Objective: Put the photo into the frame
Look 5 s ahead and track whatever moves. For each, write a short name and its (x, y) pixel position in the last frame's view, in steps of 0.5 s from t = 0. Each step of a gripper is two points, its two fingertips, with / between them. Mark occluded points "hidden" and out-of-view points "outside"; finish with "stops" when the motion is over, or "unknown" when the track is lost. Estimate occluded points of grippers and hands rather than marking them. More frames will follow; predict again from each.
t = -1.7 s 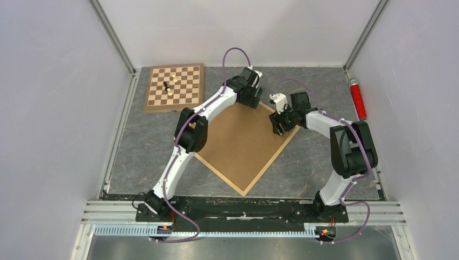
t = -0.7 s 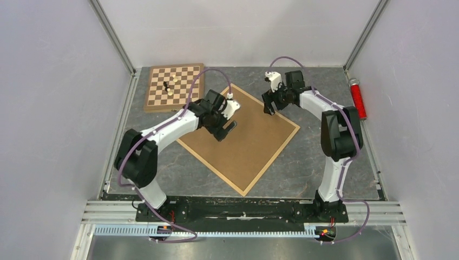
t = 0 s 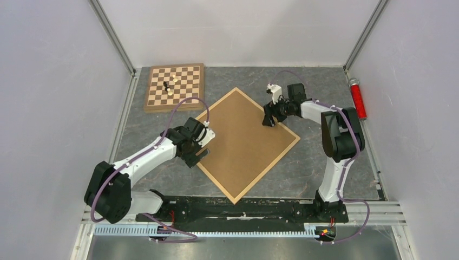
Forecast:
wooden picture frame with brown backing: (237, 140) (237, 148) (238, 153) (238, 152) (233, 152) (232, 152) (232, 152) (231, 152) (228, 152) stops
robot's left gripper: (180, 148)/(191, 162) (175, 154)/(186, 168) (179, 148)/(187, 163) (177, 135)/(186, 150) (187, 118)/(199, 131) (200, 108)/(214, 119) (206, 111)/(220, 121) (208, 122)/(221, 132) (208, 130)/(221, 139) (211, 126)/(224, 135) (218, 121)/(231, 130)
robot's right gripper: (263, 124)/(272, 116) (268, 142)/(277, 134) (275, 151)/(283, 142) (274, 157)/(282, 146) (269, 153)/(277, 142) (267, 136)/(276, 129) (266, 144)/(275, 139) (264, 143)/(272, 138) (262, 143)/(268, 140) (261, 140)/(267, 137) (269, 136)/(277, 131)

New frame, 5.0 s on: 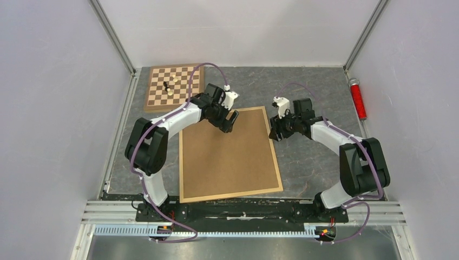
robot's left gripper: (219, 121)/(231, 130) (219, 123)/(232, 132) (221, 125)/(233, 135) (215, 129)/(228, 140) (213, 132)/(225, 142) (212, 131)/(225, 142) (212, 131)/(224, 142) (212, 131)/(224, 142) (214, 131)/(226, 142) (240, 113)/(251, 125) (252, 124)/(263, 137)
robot's right gripper: (269, 136)/(277, 131) (267, 140)/(274, 134) (266, 140)/(272, 134) (266, 142)/(271, 136) (266, 143)/(270, 136) (266, 143)/(269, 136) (265, 144)/(267, 136) (266, 142)/(271, 131) (283, 149)/(291, 140) (280, 146)/(288, 138) (291, 144)/(300, 139)

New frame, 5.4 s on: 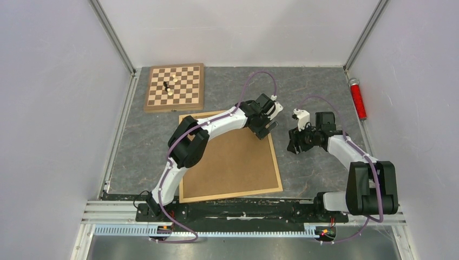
robot's left gripper: (252, 125)/(262, 137) (251, 125)/(262, 138) (239, 139)/(249, 152) (260, 161)/(266, 180) (270, 168)/(274, 187) (271, 168)/(276, 187) (272, 170)/(276, 189) (272, 168)/(276, 186) (272, 165)/(276, 181) (268, 158)/(272, 176) (237, 133)/(247, 149)
robot's right gripper: (287, 148)/(296, 143) (276, 159)/(282, 151) (282, 156)/(288, 147) (291, 153)/(299, 148) (291, 155)/(299, 151) (291, 155)/(298, 151) (291, 155)/(298, 151) (291, 155)/(298, 151) (289, 155)/(296, 152) (286, 159)/(290, 155) (284, 166)/(285, 160)

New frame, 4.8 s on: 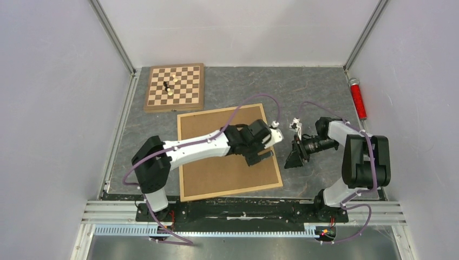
robot's left gripper: (246, 141)/(255, 159) (214, 120)/(228, 133) (176, 123)/(193, 128) (172, 134)/(189, 136) (175, 138)/(188, 139) (176, 138)/(189, 140) (175, 134)/(190, 135) (175, 134)/(189, 136) (174, 137)/(186, 139) (176, 140)/(184, 141) (177, 141)/(182, 141)
robot's right gripper: (284, 166)/(286, 161) (285, 163)/(287, 151) (275, 174)/(273, 156) (275, 184)/(271, 167) (274, 180)/(272, 166) (273, 173)/(272, 162) (277, 169)/(279, 155) (278, 162)/(284, 149) (270, 140)/(278, 133) (264, 147)/(271, 142) (263, 148)/(270, 144)

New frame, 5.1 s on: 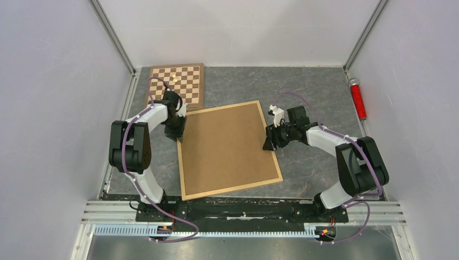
robot's right gripper: (263, 148)/(270, 144) (262, 147)/(268, 143) (262, 146)/(267, 143) (261, 146)/(266, 144) (256, 139)/(263, 136) (263, 148)/(270, 144) (262, 150)/(268, 146) (261, 149)/(266, 143) (262, 135)/(268, 128) (260, 137)/(265, 131) (259, 139)/(264, 133)

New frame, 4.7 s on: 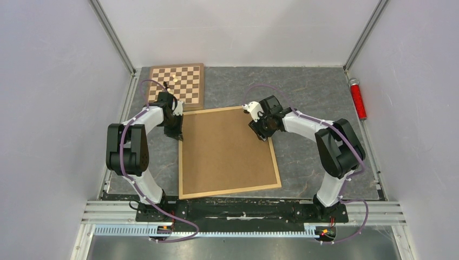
robot's right gripper: (259, 138)/(264, 132) (258, 138)/(263, 132) (259, 136)/(264, 131) (256, 128)/(261, 122) (257, 124)/(262, 119) (257, 127)/(262, 121) (257, 128)/(262, 122) (260, 127)/(265, 121) (259, 118)/(264, 112) (259, 130)/(263, 124) (259, 120)/(264, 114)

